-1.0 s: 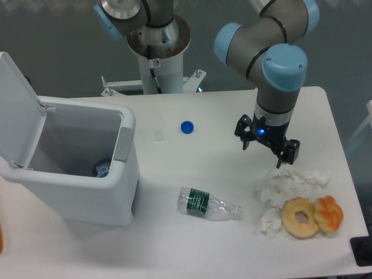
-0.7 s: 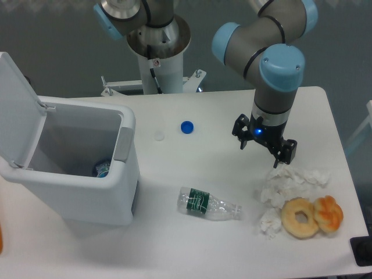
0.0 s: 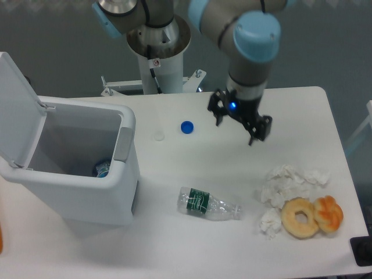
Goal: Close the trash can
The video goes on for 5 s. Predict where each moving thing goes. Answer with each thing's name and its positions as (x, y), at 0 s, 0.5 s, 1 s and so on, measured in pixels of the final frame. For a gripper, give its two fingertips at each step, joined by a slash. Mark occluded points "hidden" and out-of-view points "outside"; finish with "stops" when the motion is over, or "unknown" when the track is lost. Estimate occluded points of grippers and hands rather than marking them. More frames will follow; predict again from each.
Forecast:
white trash can lid: (13, 113) (13, 113) (13, 113) (13, 113) (13, 113) (13, 113) (14, 113) (15, 113) (19, 113) (26, 114) (31, 117)
gripper: (251, 142)/(221, 124) (205, 109)/(170, 94) (163, 86)/(123, 71) (100, 69)/(56, 46) (53, 51)/(5, 22) (25, 74)/outside (22, 89)/outside (35, 97)/outside (52, 93)/(2, 68) (77, 95)/(26, 75) (86, 100)/(35, 81)

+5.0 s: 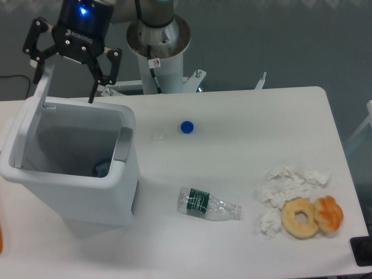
white trash can lid: (31, 117) (45, 121) (54, 128) (61, 134) (65, 137) (66, 138) stops
gripper: (86, 100)/(35, 81) (111, 106)/(62, 93) (128, 116)/(80, 106) (133, 131)/(87, 122) (144, 139)/(100, 131) (146, 146)/(103, 139) (150, 148)/(108, 142) (150, 149)/(109, 144) (150, 150)/(109, 144) (151, 149)/(108, 143) (198, 142)/(154, 138)

